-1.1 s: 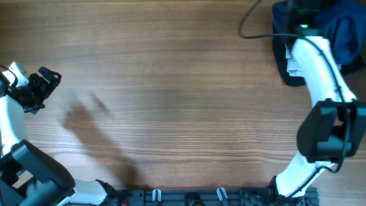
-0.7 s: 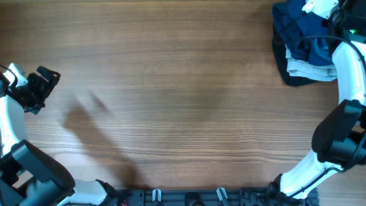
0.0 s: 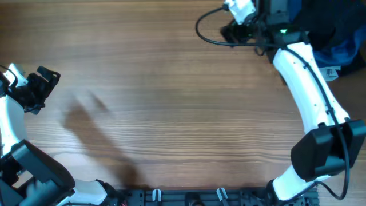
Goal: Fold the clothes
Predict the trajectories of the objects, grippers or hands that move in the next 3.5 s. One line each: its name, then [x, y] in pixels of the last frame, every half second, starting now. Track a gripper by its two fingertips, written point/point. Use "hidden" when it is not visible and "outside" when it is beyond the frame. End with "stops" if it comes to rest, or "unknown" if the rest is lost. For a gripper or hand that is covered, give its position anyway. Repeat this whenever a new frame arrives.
robot's left gripper: [45, 96]/[59, 75] [45, 96]/[60, 75] [45, 96]/[59, 75] [45, 97]/[59, 75] [45, 97]/[59, 75] [44, 94]/[59, 73] [91, 49]/[124, 46] [92, 102]/[116, 97]
robot's right gripper: [220, 29]/[243, 6] [169, 34]/[189, 51] [232, 32]/[265, 25] [256, 105]/[283, 102] stops

